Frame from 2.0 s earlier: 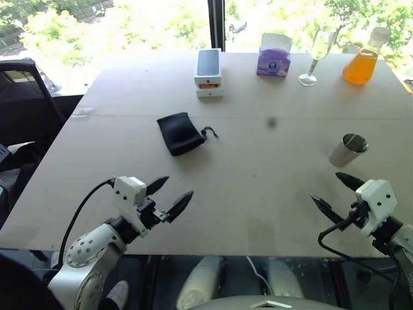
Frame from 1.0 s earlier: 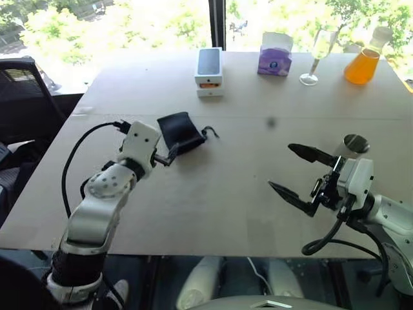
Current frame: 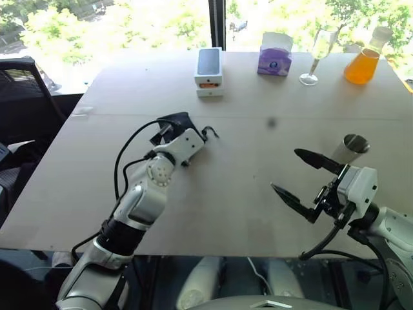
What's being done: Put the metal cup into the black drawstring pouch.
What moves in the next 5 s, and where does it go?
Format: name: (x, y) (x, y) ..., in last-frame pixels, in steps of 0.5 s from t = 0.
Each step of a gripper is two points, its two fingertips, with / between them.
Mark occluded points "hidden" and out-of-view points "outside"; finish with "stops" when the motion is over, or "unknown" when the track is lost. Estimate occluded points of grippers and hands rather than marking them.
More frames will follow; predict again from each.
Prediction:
black drawstring pouch: (181, 133) (181, 132) (182, 132) (205, 141) (231, 151) (241, 153) (240, 152) (237, 150) (234, 150) (230, 150) (227, 144)
metal cup: (348, 150) (348, 150) (348, 150) (348, 150) (347, 149) (330, 148) (286, 146) (268, 151) (262, 156) (262, 155) (263, 146)
left gripper: (178, 125)/(194, 139) (183, 125)/(195, 136) (189, 130)/(195, 136) (216, 141)/(220, 145) (245, 149)/(247, 154) (256, 151)/(257, 156) (254, 151)/(256, 155) (252, 149)/(254, 153) (250, 147)/(252, 152) (248, 147)/(250, 151) (249, 139)/(250, 144)
right gripper: (270, 183)/(294, 150) (272, 189)/(295, 156) (276, 191)/(301, 161) (299, 177)/(321, 151) (324, 165)/(340, 143) (318, 155)/(328, 141) (279, 146)/(287, 140) (264, 145)/(271, 142) (258, 151)/(265, 148) (255, 154)/(262, 149) (253, 146)/(261, 141)

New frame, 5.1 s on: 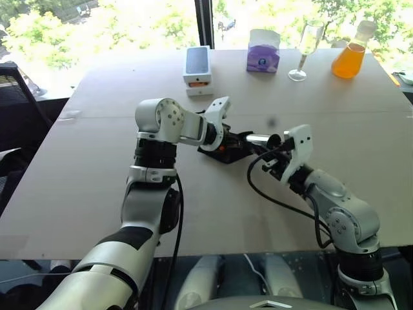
black drawstring pouch: (226, 143) (257, 126) (237, 133) (221, 142) (223, 148) (228, 147) (230, 140) (230, 132) (230, 124) stops
metal cup: (263, 145) (241, 161) (254, 152) (263, 144) (252, 154) (244, 160) hidden hidden hidden hidden hidden
left gripper: (249, 138)/(250, 142) (264, 131)/(263, 136) (248, 134)/(248, 139) (236, 139)/(236, 144) (240, 147)/(240, 152) (244, 145)/(244, 150) (246, 136)/(246, 141) (248, 127)/(248, 132) (249, 118)/(250, 123) stops
right gripper: (252, 145)/(261, 139) (234, 161)/(243, 154) (247, 150)/(255, 146) (256, 140)/(264, 138) (248, 149)/(255, 147) (238, 158)/(245, 154) (230, 153)/(237, 148) (227, 143)/(234, 137) (224, 133)/(231, 127) (224, 129)/(232, 122) (225, 129)/(233, 123)

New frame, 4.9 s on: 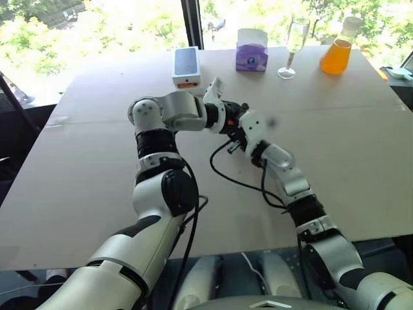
black drawstring pouch: (232, 121) (218, 137) (216, 152) (201, 152) (193, 148) (189, 148) (192, 148) (197, 147) (197, 148) (192, 147) (190, 146)
left gripper: (252, 116)/(254, 121) (244, 127)/(245, 132) (232, 148)/(232, 152) (217, 150)/(217, 154) (201, 149)/(205, 157) (198, 144)/(206, 151) (199, 138)/(208, 147) (209, 136)/(218, 146) (212, 142)/(221, 155) (203, 151)/(210, 166) (198, 153)/(205, 167)
right gripper: (228, 127)/(236, 120) (213, 141)/(221, 133) (225, 161)/(234, 145) (238, 158)/(250, 135) (233, 150)/(246, 138) (227, 151)/(233, 146) (238, 149)/(243, 145) (257, 151)/(261, 144) (257, 161)/(262, 151) (249, 158)/(254, 149) (250, 146)/(250, 143)

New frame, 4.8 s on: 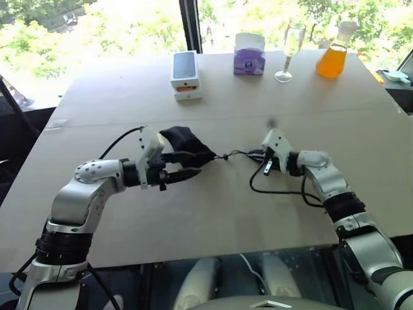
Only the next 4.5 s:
black drawstring pouch: (188, 147) (194, 145) (198, 140) (202, 141) (204, 142) (207, 147) (202, 153) (201, 152) stops
left gripper: (196, 155)/(202, 170) (201, 149)/(209, 162) (217, 113)/(227, 125) (230, 115)/(237, 125) (237, 117)/(242, 123) (231, 137)/(235, 142) (218, 153)/(221, 158) (216, 147)/(222, 155) (188, 128)/(200, 134) (170, 130)/(183, 134)
right gripper: (247, 155)/(248, 152) (254, 134)/(252, 129) (245, 101)/(243, 96) (244, 98)/(242, 92) (249, 92)/(247, 86) (289, 95)/(289, 91) (326, 118)/(331, 110) (316, 142)/(328, 131) (283, 164)/(296, 150) (268, 179)/(278, 161)

